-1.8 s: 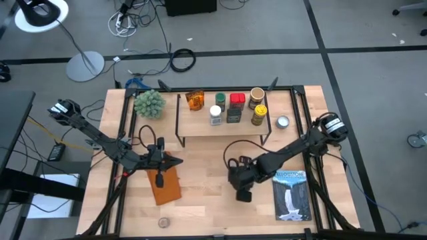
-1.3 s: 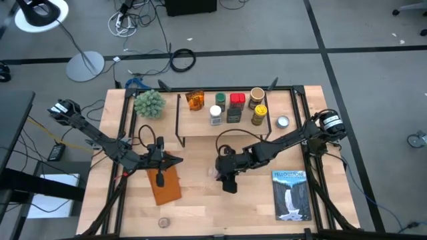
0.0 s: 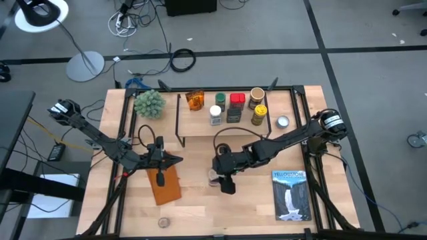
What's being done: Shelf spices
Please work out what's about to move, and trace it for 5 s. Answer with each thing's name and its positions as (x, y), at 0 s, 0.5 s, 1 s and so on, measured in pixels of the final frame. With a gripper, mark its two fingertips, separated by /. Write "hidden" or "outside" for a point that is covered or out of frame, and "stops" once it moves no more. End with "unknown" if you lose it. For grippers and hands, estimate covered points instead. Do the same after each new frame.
purple-labeled spice bottle with black cap: (214, 178) (212, 177) (211, 183) (211, 183) (211, 183) (211, 183) (211, 183) (211, 183) (210, 184) stops
robot's left gripper: (183, 159)/(183, 159) (183, 159)/(183, 160) (183, 159)/(183, 160) (187, 163)/(187, 164) (196, 174)/(196, 176) stops
robot's right gripper: (212, 181)/(212, 170) (211, 179)/(210, 168) (208, 179)/(207, 164) (224, 181)/(226, 167) (238, 182)/(246, 169) (222, 175)/(230, 163) (216, 181)/(219, 171) (216, 179)/(216, 179) (216, 182)/(216, 182) (230, 184)/(230, 184) (220, 182)/(220, 181)

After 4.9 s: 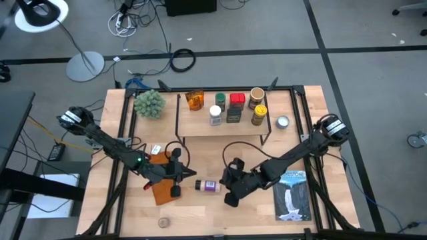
purple-labeled spice bottle with black cap: (207, 186) (208, 186) (208, 186) (208, 187) (209, 187) (211, 184) (210, 175) (207, 173) (208, 173) (208, 174) hidden
robot's left gripper: (196, 173)/(196, 174) (196, 169)/(196, 179) (190, 172)/(190, 186) (198, 180)/(197, 193) (198, 181)/(197, 191) (204, 178)/(202, 186) (197, 166)/(195, 175) (195, 164)/(194, 173) (195, 164)/(194, 173) (197, 166)/(195, 175) (197, 166)/(196, 176)
robot's right gripper: (220, 183)/(220, 182) (223, 182)/(223, 180) (236, 184)/(237, 182) (238, 185)/(238, 184) (237, 185)/(238, 183) (234, 178)/(235, 177) (232, 180)/(233, 178) (220, 177)/(221, 175) (211, 182)/(214, 171) (200, 183)/(204, 167) (200, 178)/(201, 172)

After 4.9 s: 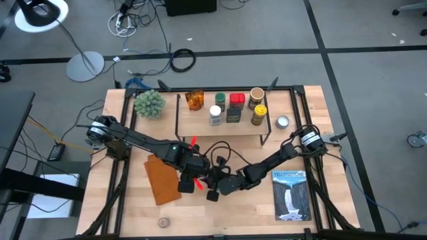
purple-labeled spice bottle with black cap: hidden hidden (211, 178) (212, 176) (212, 177) (218, 178) stops
robot's left gripper: (197, 167)/(195, 176) (199, 165)/(198, 178) (207, 166)/(206, 181) stops
robot's right gripper: (200, 177)/(201, 171) (200, 180)/(202, 174) (205, 180)/(207, 175) (208, 178)/(210, 172) (208, 183)/(210, 173) (207, 184)/(210, 171) (211, 180)/(214, 167) (225, 178)/(228, 165) (242, 187)/(245, 177) (230, 185)/(233, 174) (224, 182)/(226, 172)

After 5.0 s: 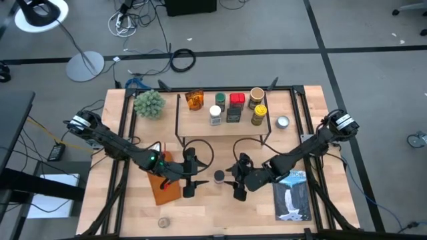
purple-labeled spice bottle with black cap: (219, 177) (219, 177) (219, 177) (219, 177) (218, 176) (219, 177) (208, 159) (192, 131) (189, 115) stops
robot's left gripper: (209, 166)/(209, 181) (211, 164)/(211, 179) (218, 169)/(218, 183) (223, 169)/(224, 182) (223, 169)/(224, 180) (223, 170)/(224, 180) (217, 162)/(217, 173) (195, 123)/(197, 134) (193, 106)/(195, 116) stops
robot's right gripper: (224, 182)/(226, 171) (233, 188)/(235, 178) (241, 189)/(244, 180) stops

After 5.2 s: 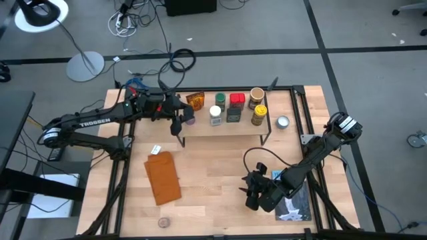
robot's left gripper: (192, 108)/(194, 117) (191, 106)/(194, 118) (183, 102)/(186, 115) (183, 139)/(184, 152) (180, 166)/(182, 179) (165, 193)/(170, 204) (159, 213)/(166, 222) (159, 219)/(168, 227) (162, 218)/(171, 226) (165, 217)/(171, 222) (172, 186)/(177, 191)

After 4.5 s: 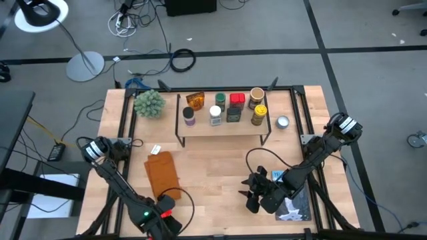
robot's left gripper: (166, 216)/(171, 221) (173, 183)/(179, 189) (192, 135)/(196, 142) (200, 126)/(201, 133) (202, 131)/(202, 138) (201, 134)/(200, 142) (204, 129)/(203, 137) (204, 122)/(203, 130) stops
robot's right gripper: (239, 192)/(242, 183) (239, 192)/(242, 183) (238, 190)/(240, 181) (235, 185)/(238, 176) (233, 179)/(235, 170) (232, 174)/(234, 165) stops

